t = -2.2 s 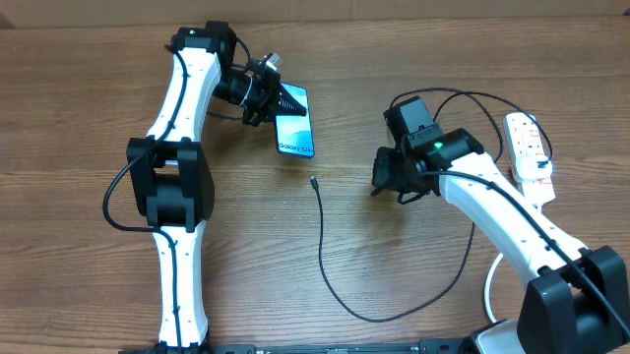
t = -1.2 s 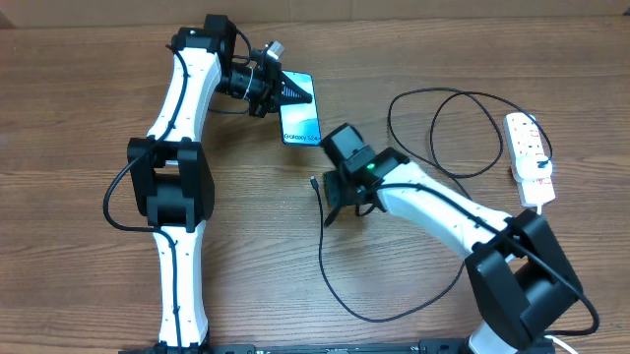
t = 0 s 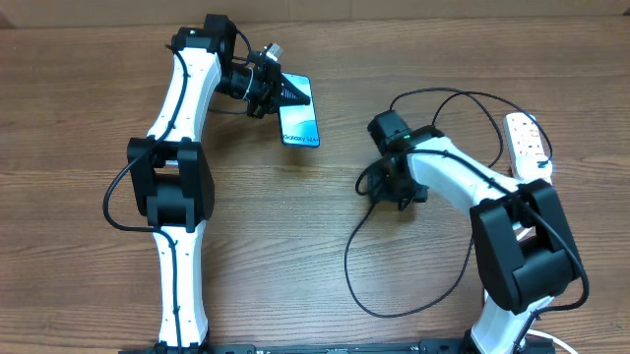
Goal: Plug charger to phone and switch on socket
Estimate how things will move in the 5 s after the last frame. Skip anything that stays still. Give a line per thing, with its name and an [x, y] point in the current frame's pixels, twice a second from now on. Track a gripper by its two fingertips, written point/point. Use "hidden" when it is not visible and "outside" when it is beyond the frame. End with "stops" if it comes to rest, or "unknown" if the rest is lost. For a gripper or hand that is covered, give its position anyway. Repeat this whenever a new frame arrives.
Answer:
Galaxy smartphone: [298, 110] [298, 110] [298, 111] [295, 110] [291, 109] [291, 109] [291, 109] [291, 109] [293, 107] [296, 98] [299, 90]
robot's left gripper: [306, 102]/[306, 101] [306, 102]/[306, 101] [305, 102]/[305, 102] [304, 102]/[304, 102] [299, 101]/[299, 101] [299, 101]/[299, 101] [299, 101]/[299, 101] [299, 101]/[299, 101] [300, 101]/[300, 101] [308, 85]/[308, 85] [314, 76]/[314, 76]
robot's right gripper: [377, 198]/[404, 197] [389, 194]/[389, 194] [391, 195]/[391, 195] [374, 196]/[401, 191] [376, 188]/[394, 187] [382, 190]/[395, 189] [386, 187]/[395, 187] [391, 186]/[391, 186] [380, 186]/[380, 186] [351, 177]/[351, 177] [341, 169]/[341, 169]

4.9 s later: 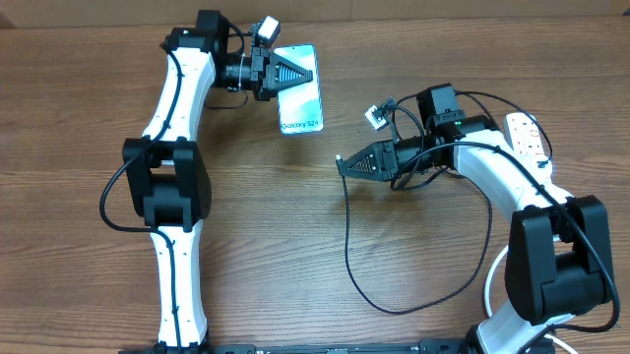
Galaxy smartphone: [298, 89] [304, 90] [311, 90] stops
robot's left gripper: [311, 76]/[311, 76] [325, 77]/[325, 77] stops
robot's right gripper: [342, 170]/[342, 170] [339, 164]/[339, 164] [323, 166]/[323, 166] [322, 157]/[322, 157] [321, 155]/[321, 155] [320, 150]/[320, 150] stops

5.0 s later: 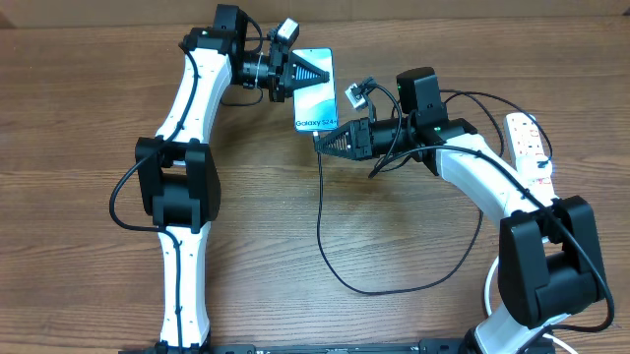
Galaxy smartphone: [315, 89] [315, 89] [311, 87] [310, 87] [305, 85] [300, 83] [299, 83] [303, 87] [307, 91] [250, 82] [249, 85]
robot's left gripper: [326, 77]/[326, 77] [326, 77]/[326, 77] [324, 75]/[324, 75] [322, 75]/[322, 74] [317, 74]/[318, 74] [315, 73]/[315, 73] [315, 75]/[315, 74] [322, 80]/[322, 80] [316, 81]/[316, 81] [260, 73]/[260, 73] [259, 76]/[259, 75]
robot's right gripper: [319, 147]/[319, 147] [319, 146]/[319, 146] [318, 140]/[318, 140] [318, 138]/[318, 138] [312, 136]/[312, 136] [304, 129]/[304, 129] [305, 130]/[305, 130] [312, 114]/[318, 119] [321, 136]/[334, 145] [310, 160]/[325, 160] [280, 165]/[293, 161]

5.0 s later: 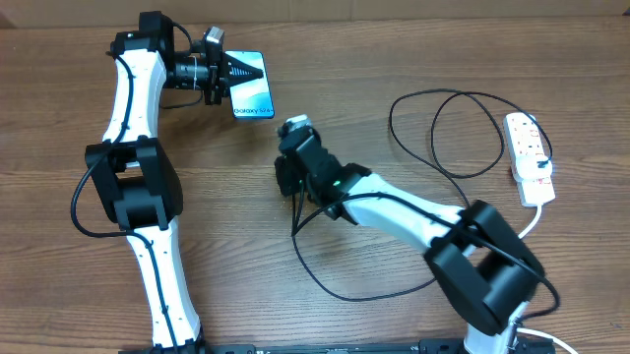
black charging cable: [430, 180] [430, 180] [430, 180] [430, 180] [433, 180] [441, 181] [445, 183] stops
robot's right gripper: [280, 165]/[293, 161] [289, 175]/[297, 172] [286, 168]/[292, 166] [287, 172]/[297, 169] [299, 174]/[299, 174] [356, 173]/[356, 173] [354, 185]/[366, 182] [357, 189]/[377, 185] [359, 177]/[374, 175] [367, 174]/[368, 174] [366, 162]/[366, 162]

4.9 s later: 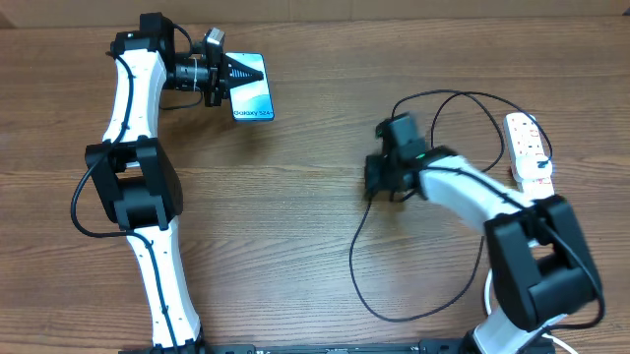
Galaxy smartphone: [250, 88] [265, 84] [280, 80] [295, 76] [299, 77] [303, 77] stops
black charging cable: [447, 183] [445, 181] [443, 180] [441, 178] [440, 177] [438, 176] [436, 174] stops
robot's left gripper: [260, 78]/[260, 77] [278, 70]/[278, 70] [307, 65]/[307, 64] [308, 66]/[308, 66] [314, 67]/[314, 67] [316, 68]/[316, 68] [316, 66]/[316, 66] [316, 65]/[316, 65] [318, 66]/[318, 66] stops
robot's right gripper: [372, 173]/[372, 173] [344, 163]/[344, 163] [332, 149]/[332, 149] [330, 149]/[330, 149] [327, 144]/[327, 144] [323, 137]/[323, 137] [309, 138]/[309, 138] [306, 124]/[306, 124] stops

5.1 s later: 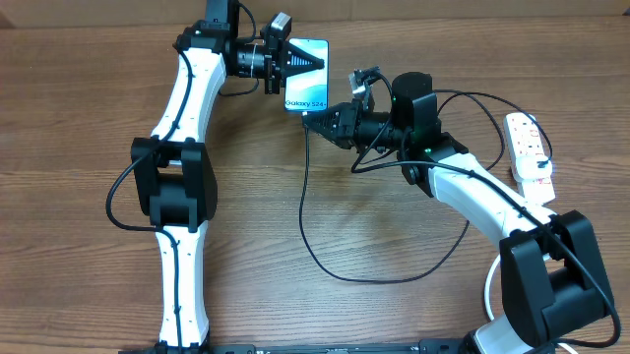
Galaxy smartphone: [306, 75] [305, 74] [303, 74] [300, 74] [301, 76] [289, 73] [263, 67] stops
robot's left gripper: [322, 66]/[322, 66] [319, 65]/[319, 65] [319, 65]/[319, 65] [314, 66]/[314, 66] [314, 68]/[314, 68] [297, 63]/[297, 63] [274, 58]/[274, 58] stops
robot's right gripper: [308, 121]/[308, 121] [310, 117]/[310, 117] [311, 115]/[311, 115] [306, 112]/[306, 112] [303, 109]/[306, 113] [331, 131]/[337, 135] [366, 165]/[392, 170] [344, 153]/[344, 153] [324, 230]/[324, 230] [341, 274]/[341, 274] [326, 286]/[326, 286]

